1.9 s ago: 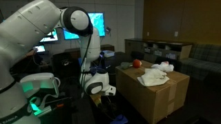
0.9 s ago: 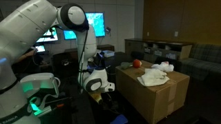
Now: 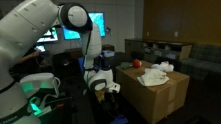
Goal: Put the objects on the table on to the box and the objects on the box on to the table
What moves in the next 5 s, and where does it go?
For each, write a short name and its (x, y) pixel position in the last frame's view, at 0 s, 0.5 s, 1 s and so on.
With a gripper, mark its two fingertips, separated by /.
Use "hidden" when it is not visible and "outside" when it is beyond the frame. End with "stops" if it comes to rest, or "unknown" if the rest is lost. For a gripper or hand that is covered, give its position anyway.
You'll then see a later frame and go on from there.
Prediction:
dark brown block: (108, 110) (108, 110) (108, 110) (108, 110) (107, 109) (104, 104) (104, 91) (115, 73) (124, 65) (130, 67) (135, 70)
gripper: (113, 108)/(108, 100) (112, 109)/(108, 101) (111, 111)/(107, 103) (111, 111)/(108, 105) (111, 109)/(108, 104) (107, 106)/(104, 102) (110, 94)/(106, 90) (119, 75)/(115, 73) (128, 67)/(123, 65) (135, 69)/(130, 67) (139, 72)/(134, 70)

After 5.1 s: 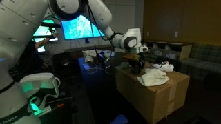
gripper: (140, 72)/(135, 70) (143, 68)/(134, 66) (143, 61)/(134, 60) (139, 56)/(131, 55) (137, 58)/(128, 57) (136, 63)/(128, 61) (137, 63)/(128, 62) (139, 63)/(130, 63) (140, 64)/(133, 65) (138, 64)/(136, 65) (135, 63)/(134, 64)

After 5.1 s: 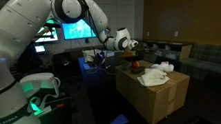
red plush radish with green leaves: (131, 64) (122, 63) (111, 71) (104, 83) (104, 92) (106, 97) stops
gripper: (134, 63)/(133, 63) (126, 62)/(125, 62) (115, 70)/(114, 70) (107, 82)/(106, 82) (108, 91)/(107, 91) (111, 96)/(108, 94) (115, 95)/(108, 91) (113, 89)/(105, 84) (113, 78)/(105, 73) (103, 66)/(96, 61) (93, 59)/(88, 55)

